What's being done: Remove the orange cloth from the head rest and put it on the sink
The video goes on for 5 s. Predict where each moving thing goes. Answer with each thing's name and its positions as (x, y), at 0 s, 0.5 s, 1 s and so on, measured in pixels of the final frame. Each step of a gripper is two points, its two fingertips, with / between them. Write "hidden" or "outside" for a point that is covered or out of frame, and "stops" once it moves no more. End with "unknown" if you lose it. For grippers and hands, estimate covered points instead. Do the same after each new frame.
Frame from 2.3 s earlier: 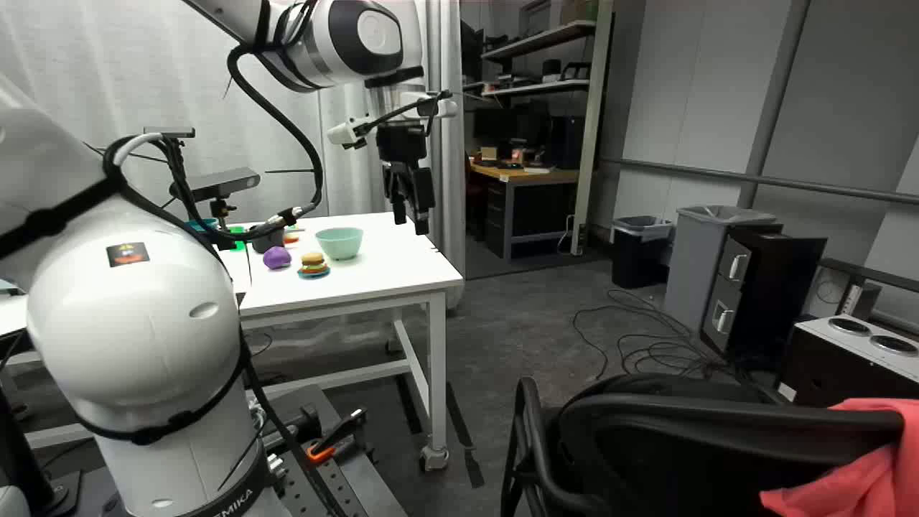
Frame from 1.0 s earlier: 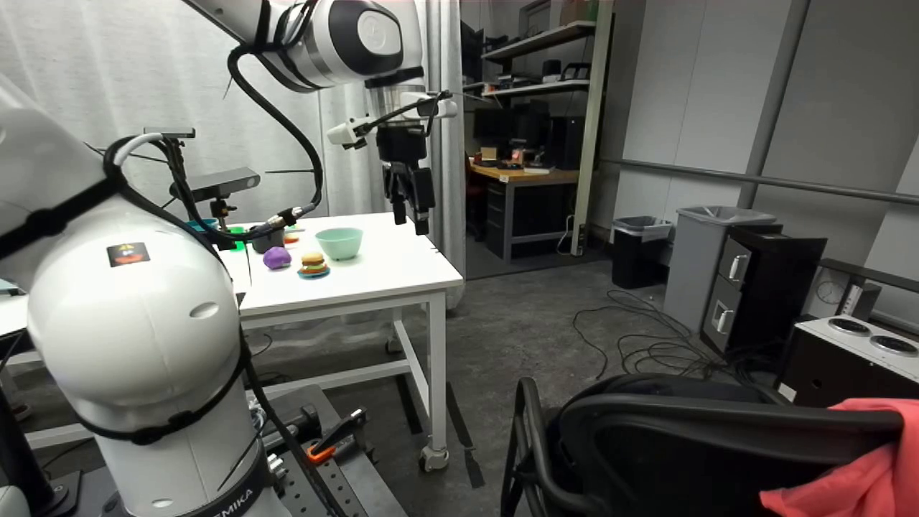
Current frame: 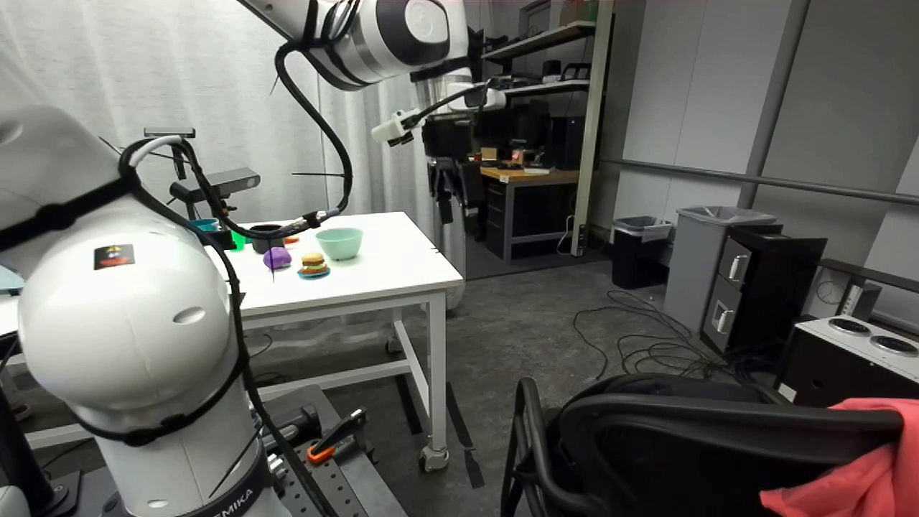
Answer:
gripper: (471, 230)/(448, 223) (525, 228)/(500, 221) (590, 240)/(560, 230) (658, 266)/(624, 253) (715, 284)/(680, 267) (733, 279)/(699, 262) (732, 279)/(699, 262) (742, 283)/(708, 264) (774, 309)/(741, 285) (817, 340)/(782, 313) (847, 381)/(809, 350)

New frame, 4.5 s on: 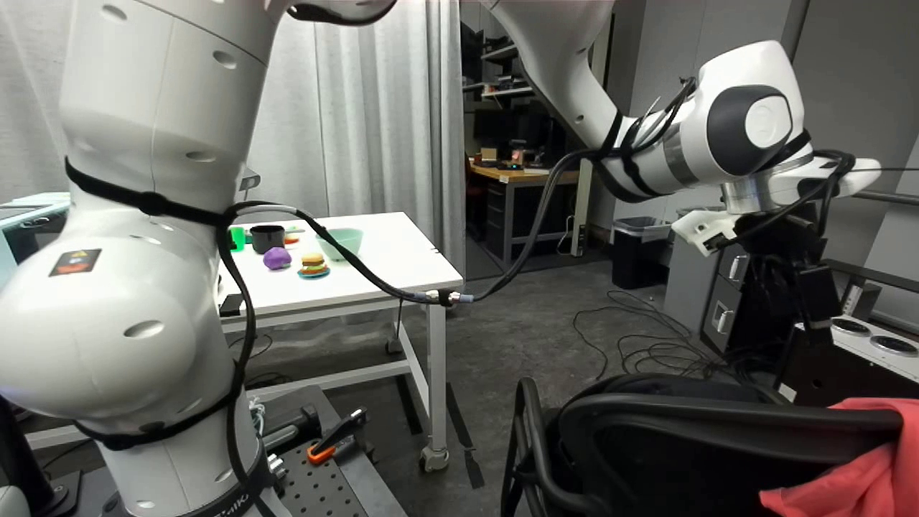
orange cloth: (870, 472) (870, 472) (870, 472) (876, 470) (884, 458) (898, 409) (899, 323) (874, 203) (822, 197) (770, 190) (746, 199)
gripper: (820, 342)/(784, 314) (848, 384)/(810, 353) (873, 417)/(834, 384) (901, 421)/(874, 398) outside outside outside outside outside outside outside

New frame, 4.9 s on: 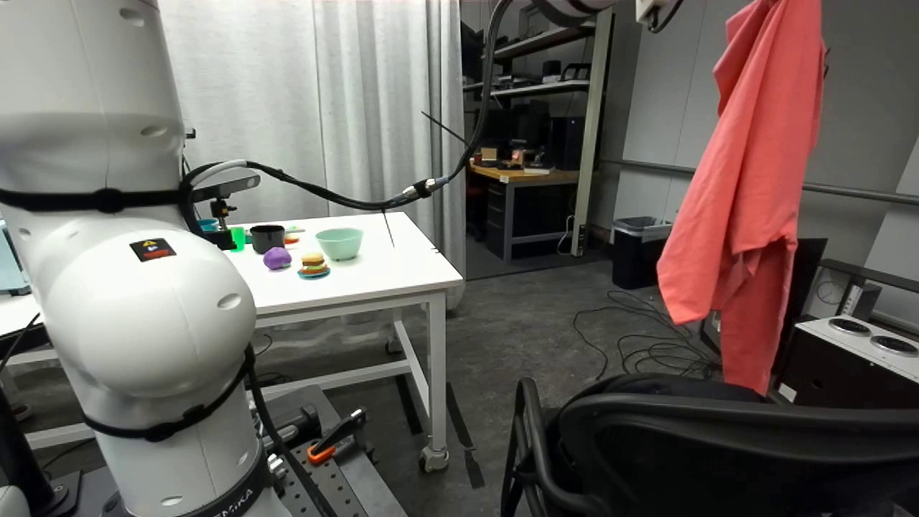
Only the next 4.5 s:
orange cloth: (751, 194) (713, 233) (695, 281) hidden hidden hidden hidden hidden hidden hidden
gripper: outside (742, 64)/(741, 62) (719, 141)/(719, 139) (707, 213)/(707, 212) (718, 252)/(715, 233) (741, 271)/(735, 236) (733, 267)/(721, 240) (730, 261)/(711, 238) (744, 260)/(722, 237) (743, 260)/(721, 237)

